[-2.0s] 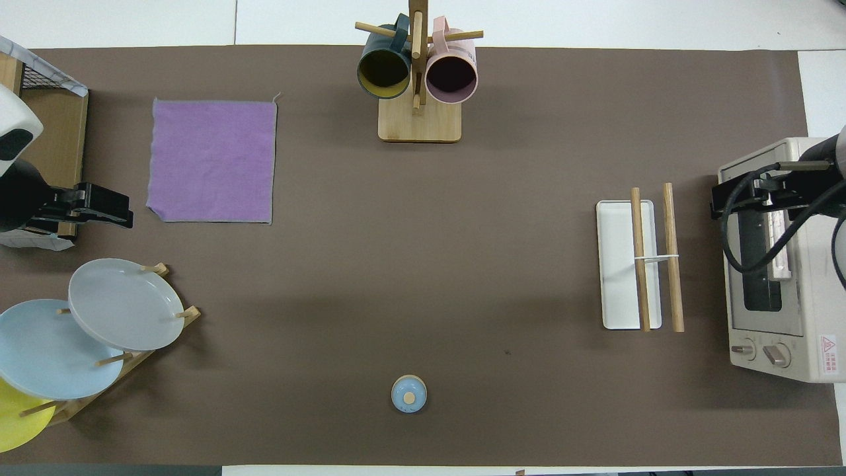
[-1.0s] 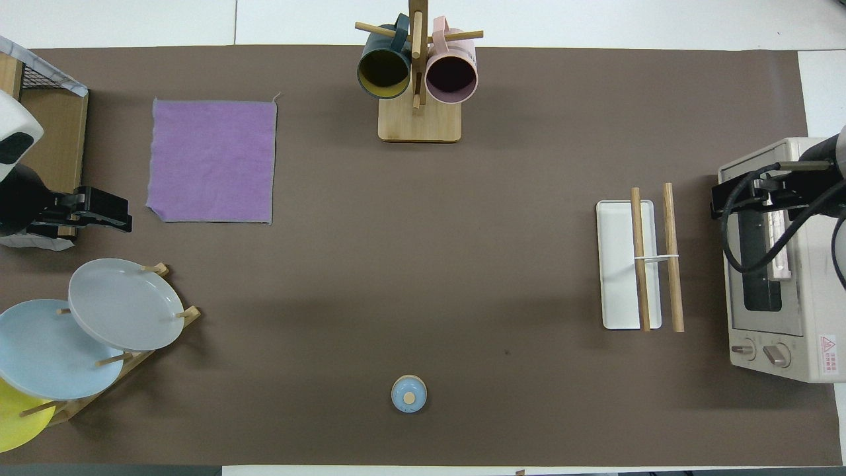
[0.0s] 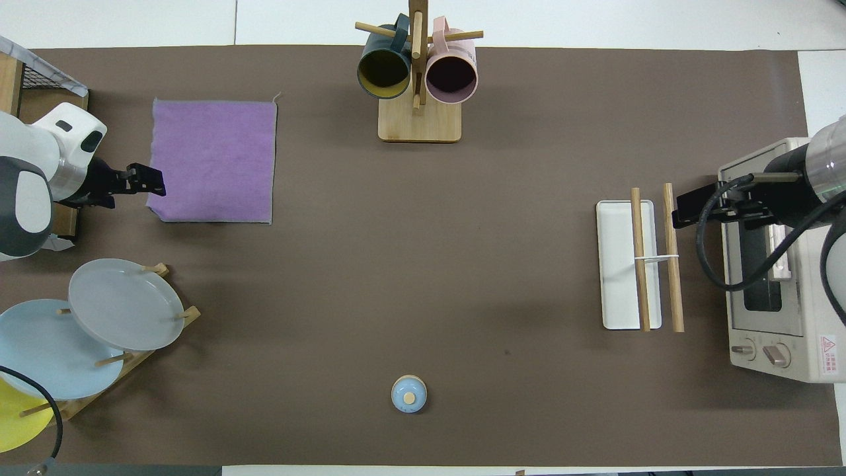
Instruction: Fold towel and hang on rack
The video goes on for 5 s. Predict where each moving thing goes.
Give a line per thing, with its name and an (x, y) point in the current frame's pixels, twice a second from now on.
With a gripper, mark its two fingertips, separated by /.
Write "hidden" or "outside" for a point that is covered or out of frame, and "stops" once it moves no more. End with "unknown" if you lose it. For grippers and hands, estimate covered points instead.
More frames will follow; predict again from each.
purple and grey towel: (213, 160) (213, 160) (213, 160) (213, 160) (213, 160) (235, 160) (264, 168) stops
robot's left gripper: (159, 190)/(114, 203) (163, 191)/(133, 204) (163, 200)/(138, 212) (151, 208)/(150, 209) (151, 203)/(150, 203) (240, 190)/(240, 190) (275, 220)/(272, 219) (280, 201)/(239, 202) (249, 196)/(208, 196) (257, 200)/(225, 201) (246, 203)/(241, 203)
robot's right gripper: (726, 220)/(663, 214) (675, 225)/(623, 204) (595, 229)/(551, 196) (563, 230)/(530, 187) (531, 228)/(506, 179) (519, 226)/(497, 175) (519, 226)/(497, 175) (512, 228)/(490, 176) (510, 228)/(488, 176) stops

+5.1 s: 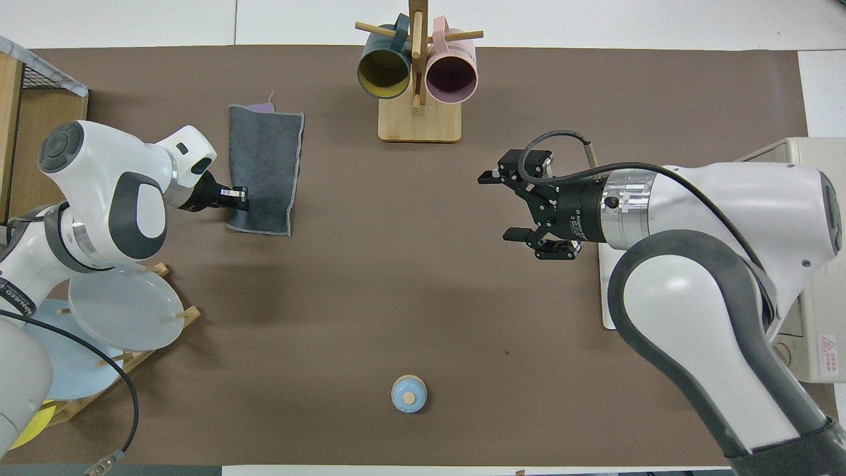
purple and grey towel: (264, 169) (260, 168) (247, 181) (303, 199) (366, 240) (362, 244) (357, 238) (361, 242) (397, 240) (549, 250) (639, 257)
robot's left gripper: (244, 203)/(243, 203) (237, 176)/(236, 176) (244, 163)/(243, 164) (291, 181)/(290, 182) (357, 218)/(357, 220) (357, 221)/(357, 222) (357, 219)/(357, 220) (357, 218)/(357, 220) (349, 188)/(348, 244) (282, 171)/(252, 227) (208, 174)/(153, 202)
robot's right gripper: (505, 231)/(482, 179) (504, 229)/(485, 174) (494, 226)/(483, 165) (448, 225)/(449, 154) (363, 247)/(363, 176) (375, 240)/(371, 176) (363, 220)/(361, 200) (364, 213)/(363, 212) (446, 214)/(445, 212) (562, 226)/(561, 225) (665, 242)/(664, 242)

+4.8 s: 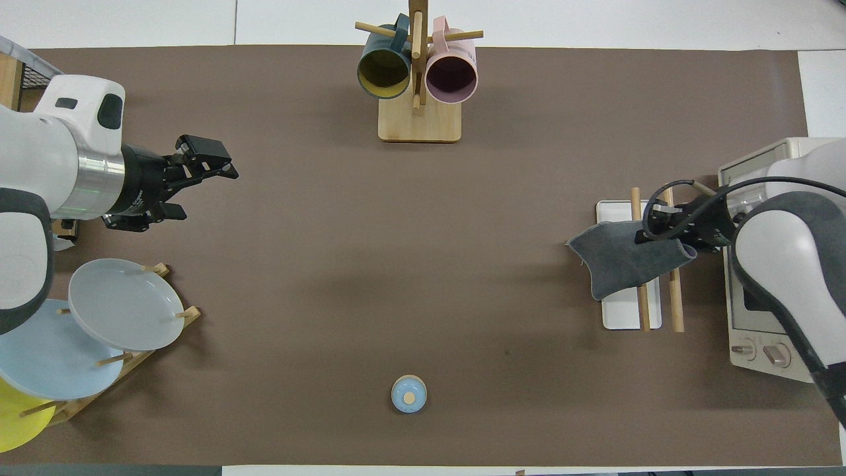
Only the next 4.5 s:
purple and grey towel: (629, 257) (656, 257) (671, 257) (655, 257) (646, 257) stops
robot's left gripper: (234, 170)/(188, 210) (165, 184)/(97, 194) (155, 206)/(84, 207) (151, 209)/(78, 211) (155, 206)/(84, 208) (139, 205)/(68, 207) (132, 205)/(60, 207) stops
robot's right gripper: (632, 237)/(631, 236) (694, 245)/(693, 245) (709, 248)/(707, 248) (738, 242)/(710, 240) (785, 226)/(722, 222) (826, 214)/(749, 217) (809, 225)/(732, 231) (823, 221)/(744, 225) outside/(776, 217) outside/(799, 214)

